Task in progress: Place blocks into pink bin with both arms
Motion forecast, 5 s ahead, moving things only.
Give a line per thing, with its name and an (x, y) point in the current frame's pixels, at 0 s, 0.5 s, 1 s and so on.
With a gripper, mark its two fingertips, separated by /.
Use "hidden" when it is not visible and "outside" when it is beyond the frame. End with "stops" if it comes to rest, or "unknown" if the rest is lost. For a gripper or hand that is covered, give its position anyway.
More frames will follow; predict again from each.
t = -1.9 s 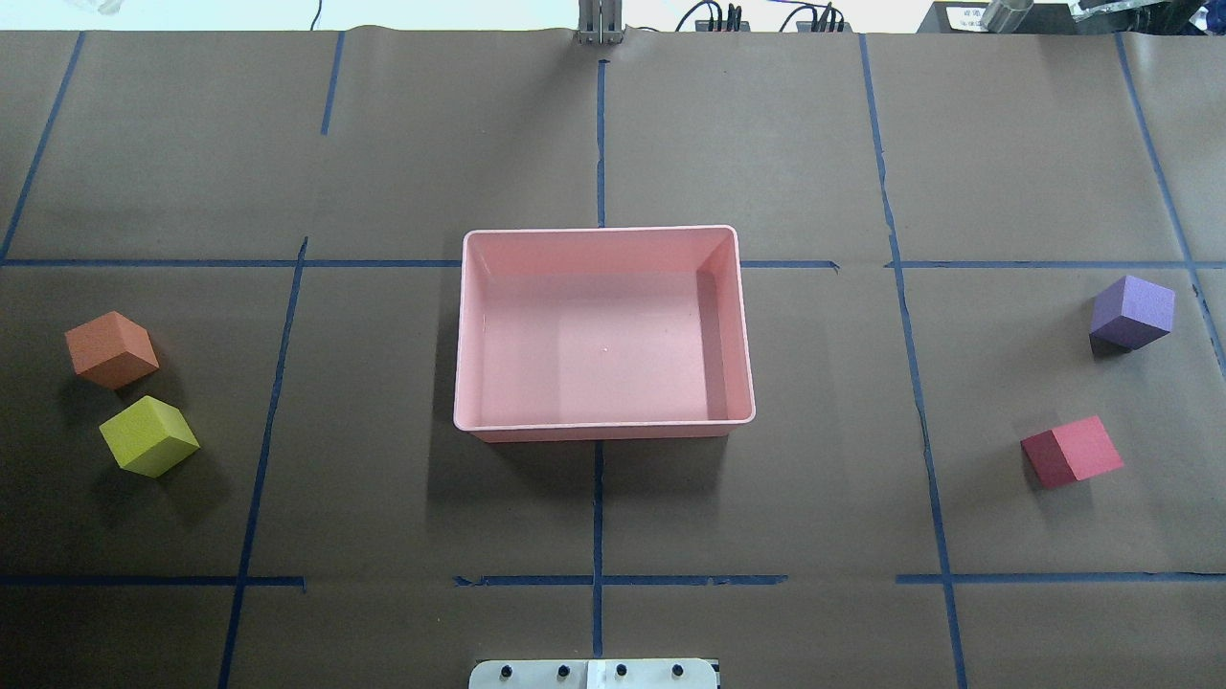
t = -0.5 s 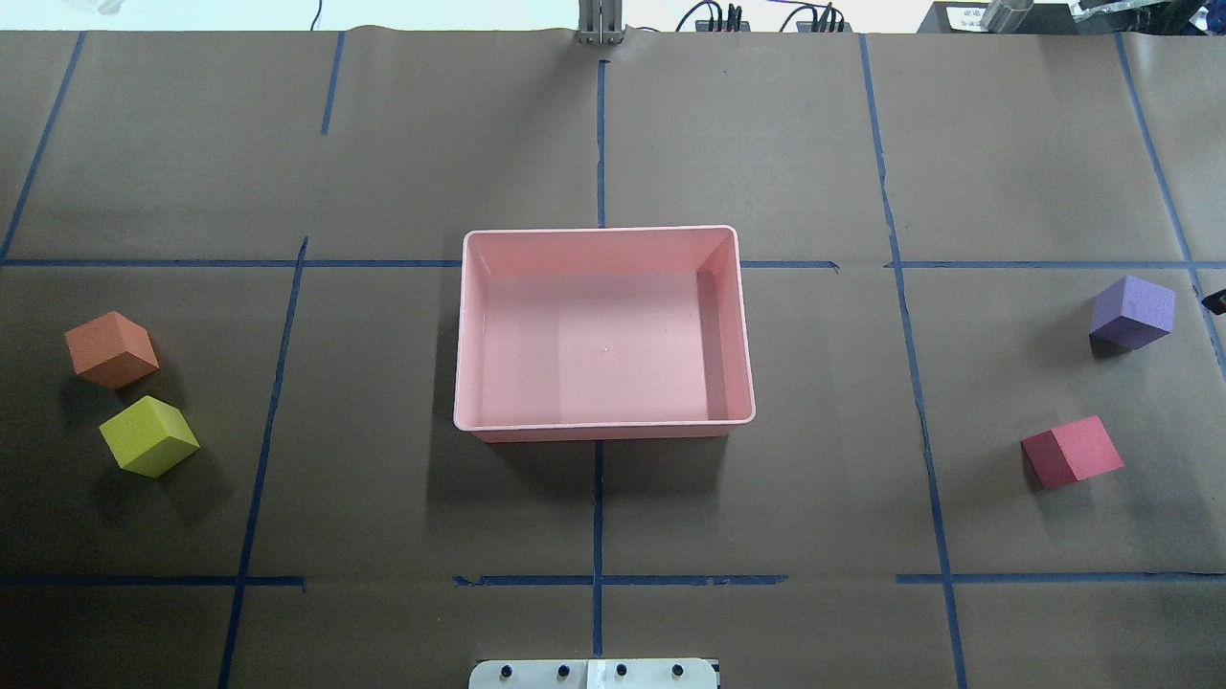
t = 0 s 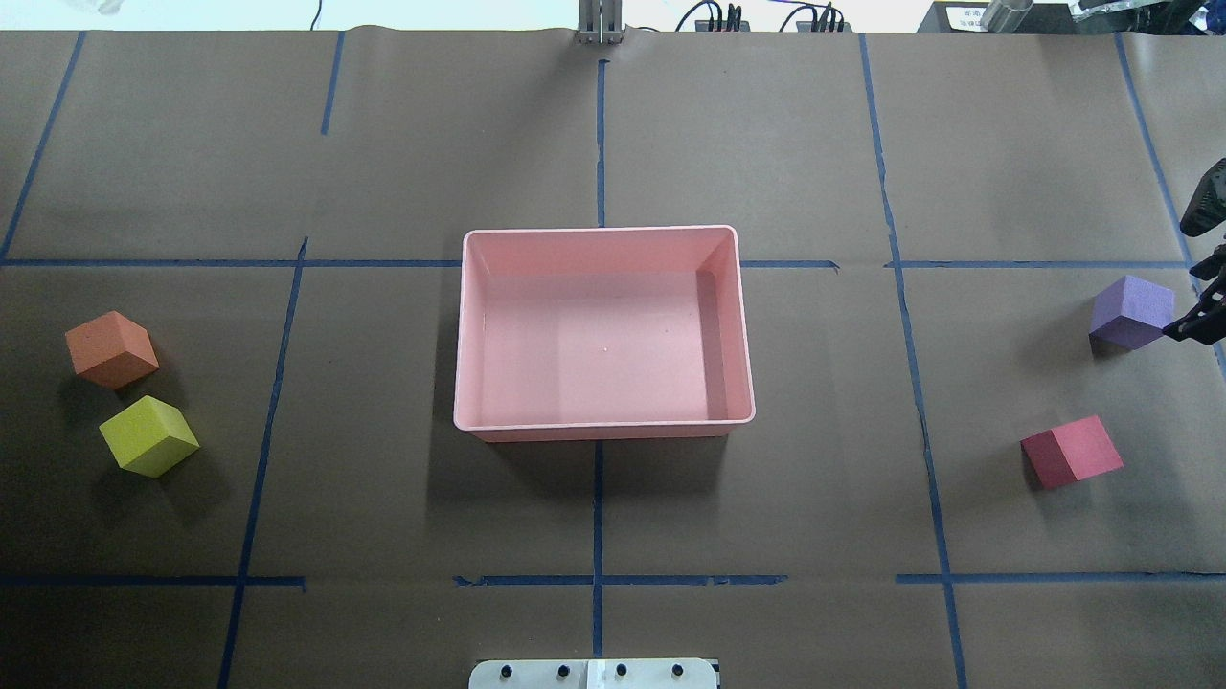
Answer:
purple block: (1132, 312) (1132, 312) (1132, 312) (1127, 314) (1110, 308) (1063, 282) (870, 296) (679, 328) (621, 352) (604, 367) (605, 371)
robot's left gripper: outside outside outside outside outside outside outside outside outside (21, 267)/(70, 307) (64, 283)/(99, 330)
robot's right gripper: (1161, 337)/(1181, 281) (1139, 320)/(1157, 265) (1136, 323)/(1153, 269) (1129, 345)/(1144, 296) (1116, 336)/(1128, 302) (1049, 302)/(1081, 280) (853, 300)/(898, 301) (640, 328)/(693, 340) (546, 336)/(627, 357) (587, 334)/(672, 343) (614, 337)/(700, 344)

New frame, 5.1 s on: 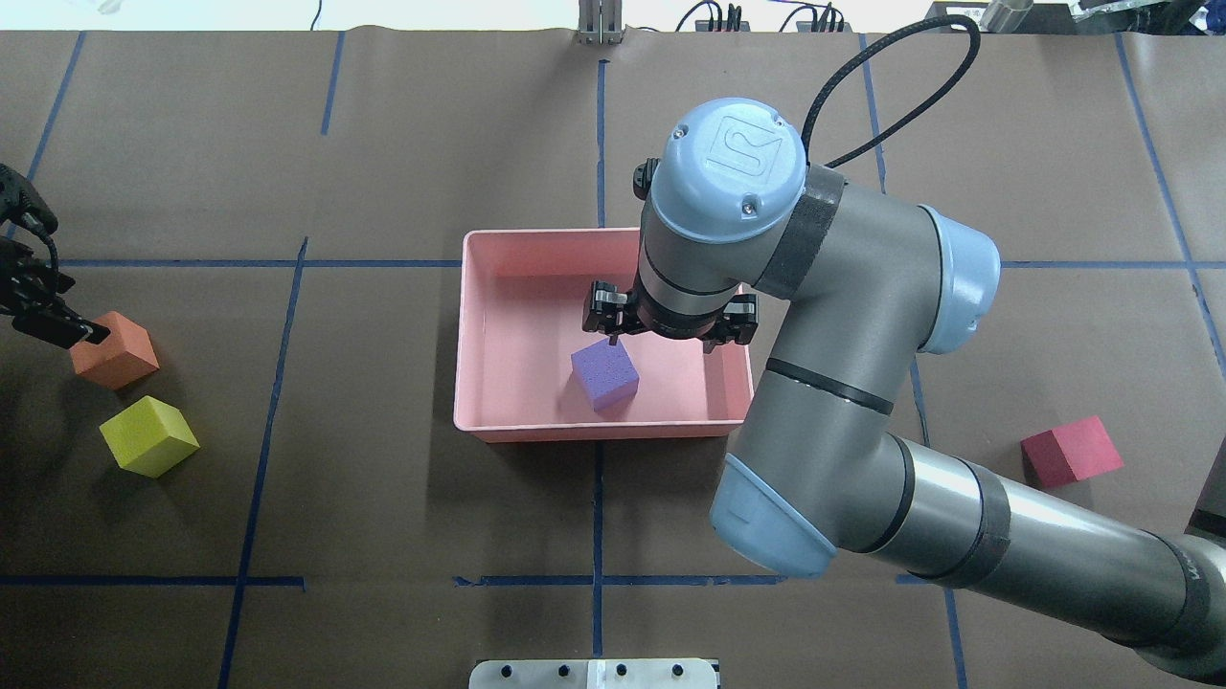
orange block: (111, 350) (111, 350) (117, 354) (120, 358) (133, 340) (183, 262) (315, 208) (484, 283) (527, 368) (537, 371) (538, 369)
robot's left gripper: (66, 287)/(99, 334) (76, 314)/(105, 362) (95, 339)/(122, 386) (109, 355)/(132, 395) (122, 340)/(141, 369) (160, 237)/(189, 260) (316, 211)/(359, 224) (489, 295)/(541, 304) (496, 309)/(573, 322) stops
robot's right gripper: (616, 338)/(701, 345) (628, 342)/(714, 349) (636, 346)/(722, 352) (641, 347)/(726, 354) (653, 337)/(738, 340) (724, 315)/(808, 308) (857, 314)/(937, 288) (1004, 336)/(1075, 300) (1051, 377)/(1122, 354) (1028, 418)/(1097, 399) (1050, 448)/(1116, 425)

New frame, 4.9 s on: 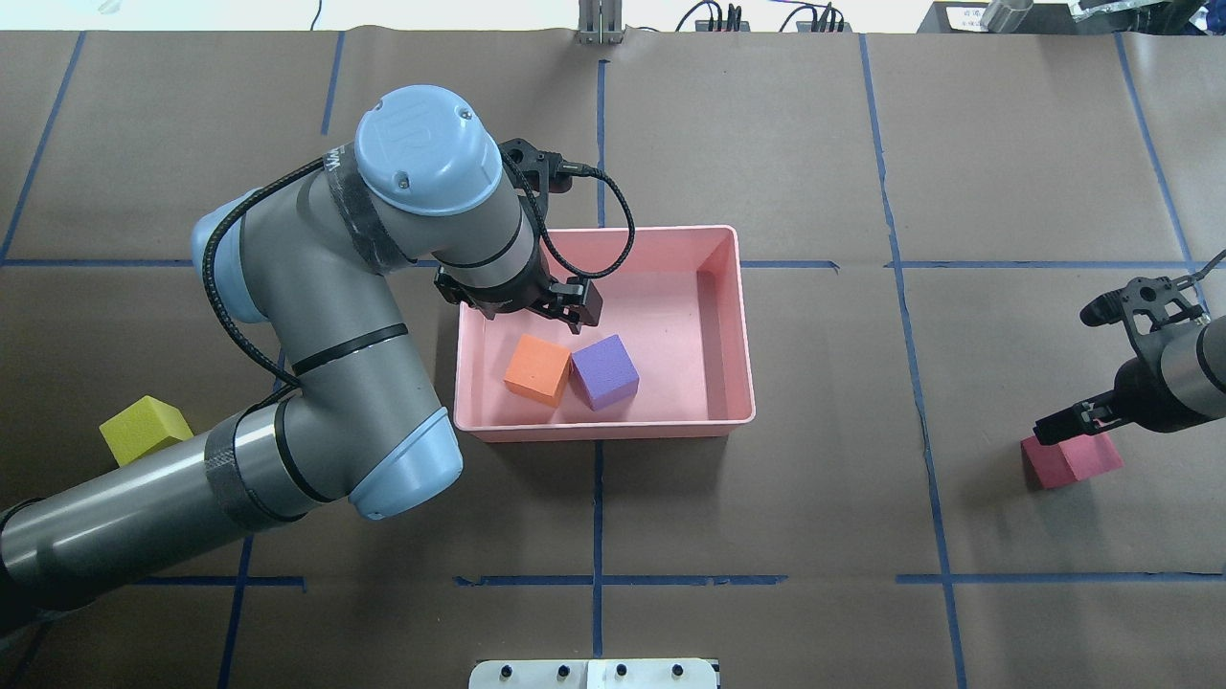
red block: (1071, 452) (1071, 452) (1041, 437) (986, 407) (852, 350) (707, 336) (677, 356) (669, 362) stops
robot's left gripper: (496, 308)/(574, 321) (496, 308)/(574, 321) (484, 313)/(562, 326) (415, 313)/(488, 339) (290, 285)/(352, 328) (167, 269)/(221, 321) (98, 310)/(143, 369) (65, 359)/(107, 415) (94, 396)/(134, 447) (119, 414)/(156, 463) (135, 428)/(169, 475)
robot's right gripper: (1048, 444)/(1115, 422) (1050, 469)/(1114, 444) (1036, 466)/(1078, 449) (964, 425)/(1007, 412) (807, 355)/(860, 352) (660, 335)/(720, 341) (616, 349)/(700, 358) (644, 360)/(728, 366) (654, 362)/(738, 368) (663, 365)/(746, 371) (666, 365)/(750, 370)

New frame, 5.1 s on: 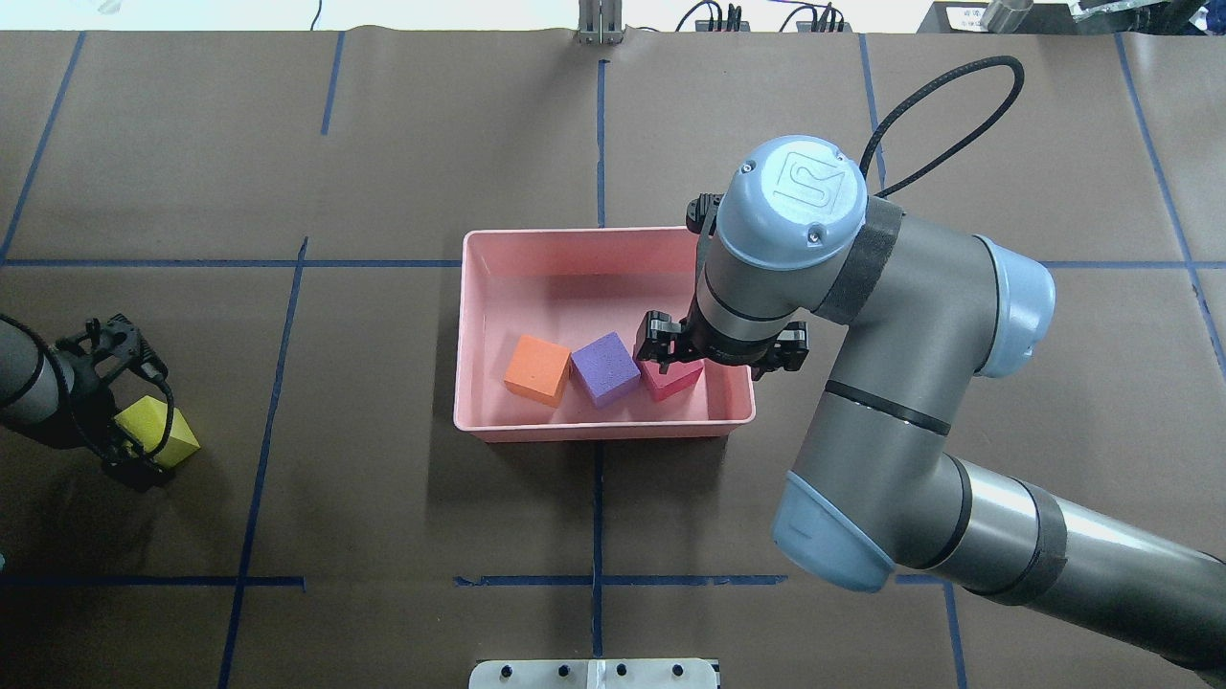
yellow block: (149, 436) (185, 410) (310, 340) (437, 269) (550, 275) (583, 289) stops
robot's left gripper: (143, 431)/(173, 473) (172, 410)/(194, 439) (251, 277)/(284, 298) (440, 245)/(485, 251) (541, 255)/(613, 257) (416, 232)/(491, 246) (162, 167)/(228, 196) outside outside outside outside
robot's right gripper: (667, 363)/(751, 367) (701, 325)/(785, 323) (824, 276)/(906, 261) (1025, 244)/(1098, 214) (1183, 254)/outside outside outside outside stops

